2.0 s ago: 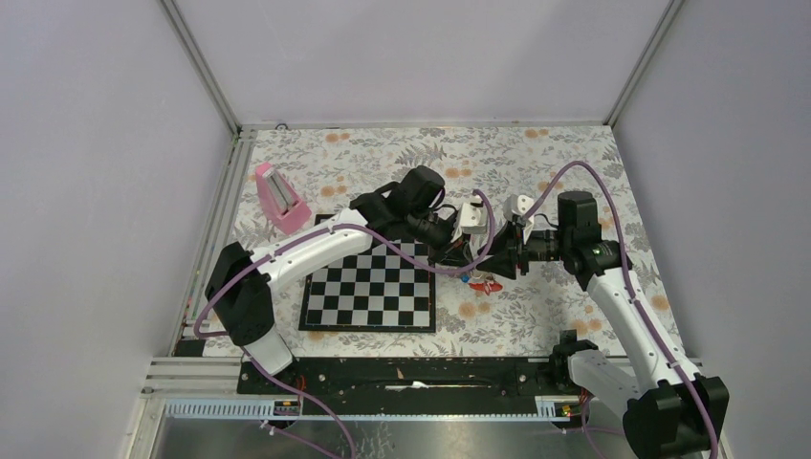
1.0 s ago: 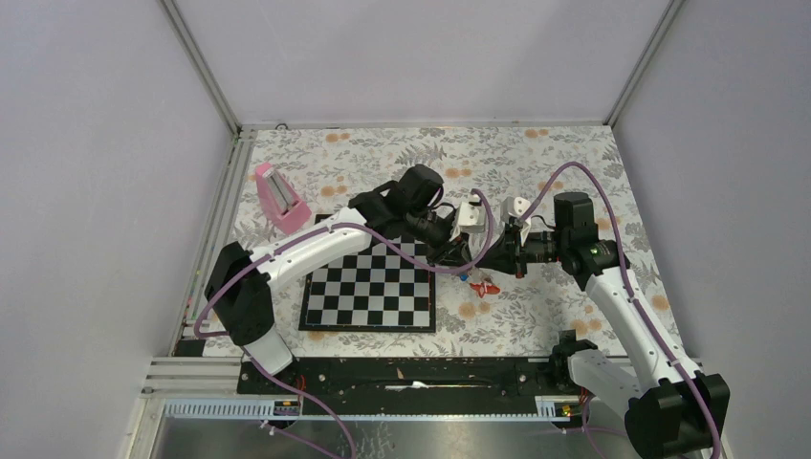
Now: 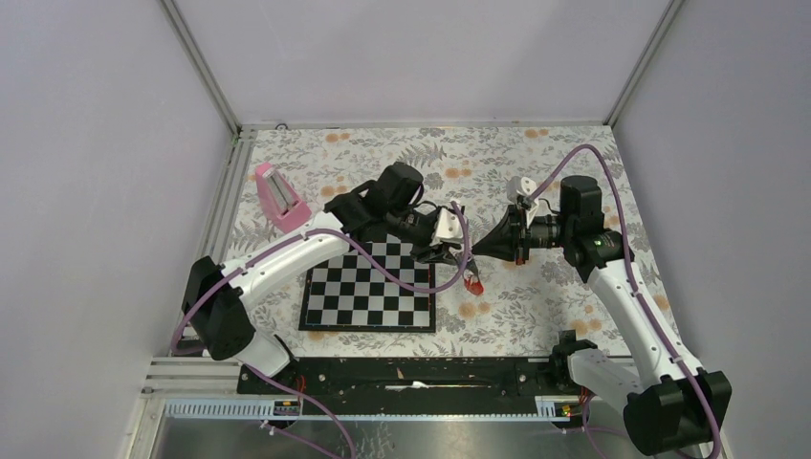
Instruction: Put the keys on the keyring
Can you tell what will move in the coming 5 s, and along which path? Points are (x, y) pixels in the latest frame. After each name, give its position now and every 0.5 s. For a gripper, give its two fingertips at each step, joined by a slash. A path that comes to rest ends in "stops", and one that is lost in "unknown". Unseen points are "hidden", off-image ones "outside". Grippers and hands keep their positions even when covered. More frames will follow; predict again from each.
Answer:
robot's left gripper: (460, 248)/(458, 262) (464, 249)/(462, 260) (466, 247)/(464, 256) (461, 248)/(460, 255) (461, 260)/(460, 263) (461, 271)/(457, 283) (453, 242)/(449, 261) (460, 249)/(457, 264) (466, 259)/(464, 267) stops

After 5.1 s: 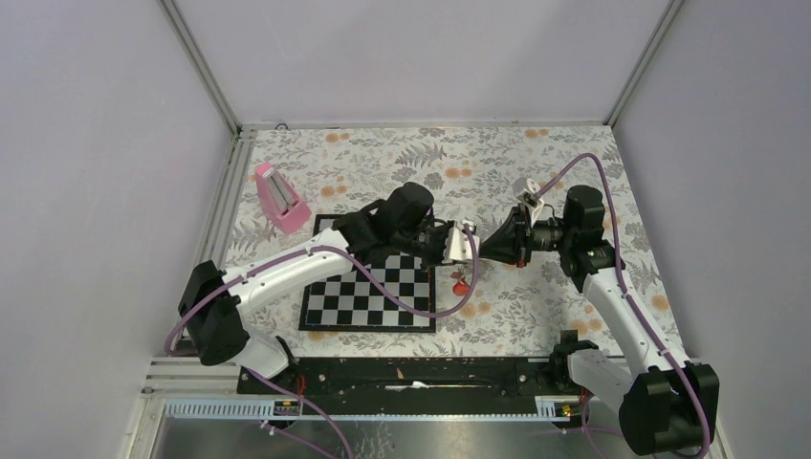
metal keyring holder with red handle: (464, 276) (463, 279) (470, 283) (475, 285) (475, 275) (470, 278) (466, 282) (477, 285) stops
key with red tag: (459, 287) (457, 285) (465, 294) (477, 299) (472, 283) (465, 285) (460, 289) (474, 297) stops

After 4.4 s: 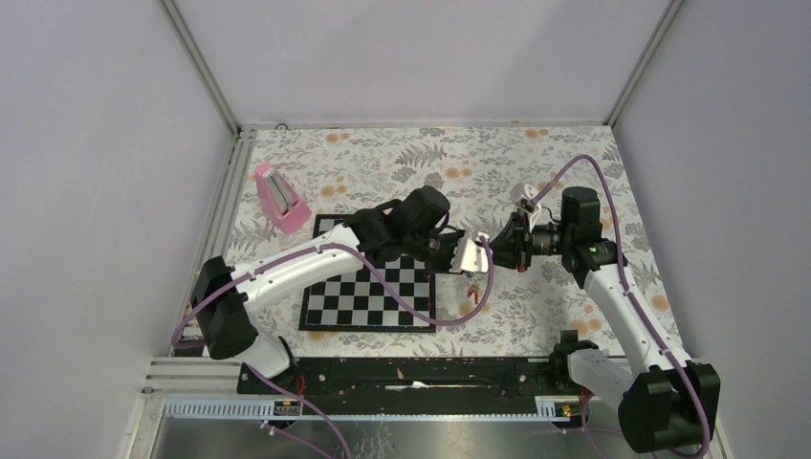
robot's left gripper: (468, 272)/(468, 272) (468, 269)/(468, 269) (466, 267)/(466, 267) (466, 266)/(466, 266) (470, 264)/(470, 264) (470, 264)/(470, 266) (470, 252)/(469, 260) (466, 238)/(465, 263) (455, 237)/(455, 262) (460, 245)/(454, 272) (463, 263)/(454, 287)

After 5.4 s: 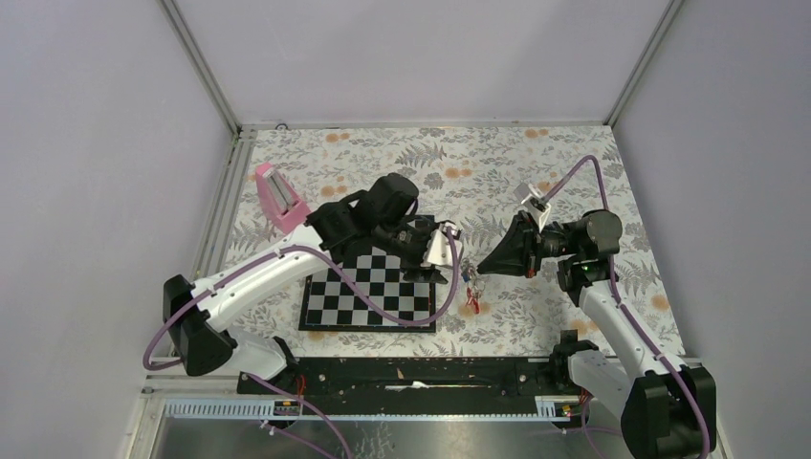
metal keyring holder with red handle: (473, 288) (471, 295) (470, 295) (469, 295) (468, 294) (466, 288) (465, 281) (468, 275) (472, 271) stops
key with red tag: (469, 297) (466, 306) (463, 306) (463, 306) (463, 306) (461, 297) (459, 287) (462, 283) (467, 280) stops
robot's left gripper: (455, 257)/(448, 281) (454, 253)/(446, 279) (466, 261)/(457, 283) (471, 262)/(464, 278) (470, 270)/(467, 276) (469, 272)/(469, 272) (471, 268)/(471, 268) (471, 266)/(471, 266) (472, 260)/(472, 260) (475, 251)/(475, 251) (472, 247)/(472, 247)
robot's right gripper: (477, 268)/(477, 268) (477, 271)/(477, 271) (476, 270)/(476, 270) (476, 270)/(476, 270) (476, 270)/(476, 270) (477, 268)/(477, 268) (477, 255)/(477, 255) (478, 251)/(478, 251) (479, 245)/(479, 245) (482, 237)/(482, 237) (482, 236)/(482, 236)

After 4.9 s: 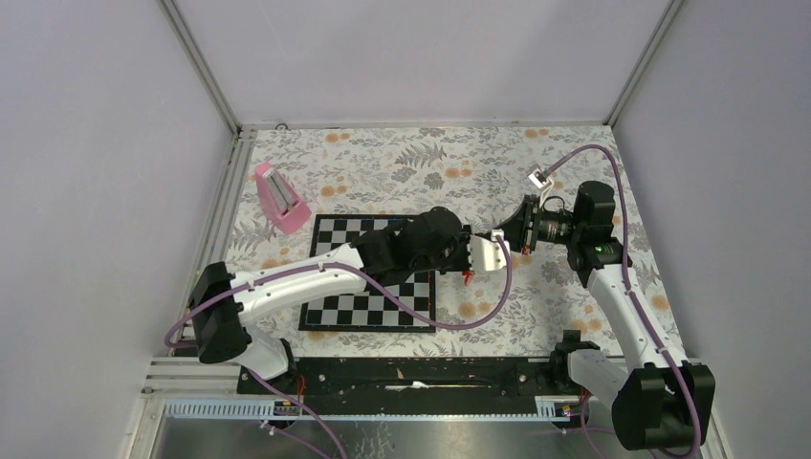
metal keyring holder with red handle: (471, 265) (476, 267) (476, 268) (467, 259) (467, 268) (468, 266) (469, 257) (489, 259) (484, 260) (472, 258) (471, 256)
key with blue tag: hidden hidden hidden hidden hidden hidden hidden (488, 237) (467, 240) (447, 242) (446, 241)
key with red tag: (466, 274) (472, 277) (471, 277) (466, 264) (483, 267) (473, 256) (473, 247) hidden hidden (476, 230) (475, 227)
robot's left gripper: (473, 248)/(473, 248) (470, 243)/(470, 243) (470, 243)/(470, 243) (458, 236)/(458, 236) (469, 244)/(469, 244) (472, 248)/(472, 248) (473, 247)/(473, 247) (503, 239)/(503, 239) (456, 239)/(456, 239) (451, 231)/(451, 231) (446, 232)/(447, 233)
robot's right gripper: (482, 236)/(482, 236) (482, 239)/(482, 239) (482, 241)/(482, 240) (483, 254)/(488, 241) (482, 259)/(488, 238) (481, 263)/(488, 241) (486, 269)/(493, 247) (503, 252)/(521, 234) (504, 256)/(523, 240) stops

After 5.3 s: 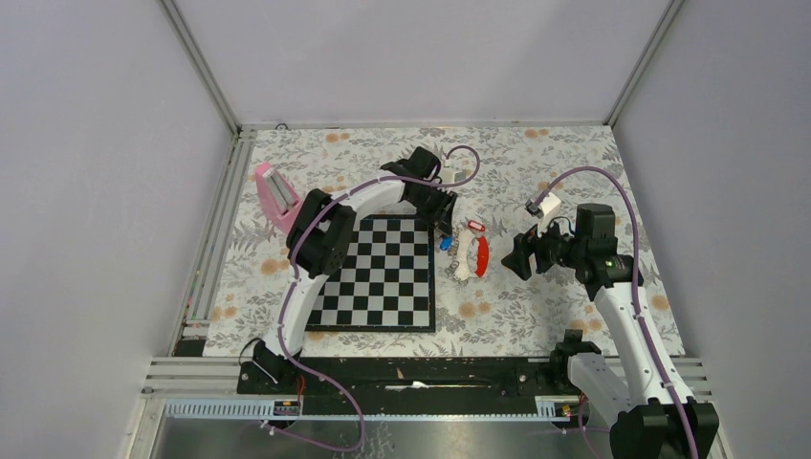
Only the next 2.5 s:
robot's left gripper: (444, 231)/(450, 234) (436, 207)/(451, 218) (374, 163)/(399, 175) (317, 163)/(353, 180) (302, 178)/(341, 191) (300, 177)/(338, 189)
robot's right gripper: (503, 260)/(522, 244) (501, 254)/(525, 235) (509, 219)/(540, 204) (514, 211)/(547, 197) (519, 214)/(554, 199) (519, 217)/(554, 201)

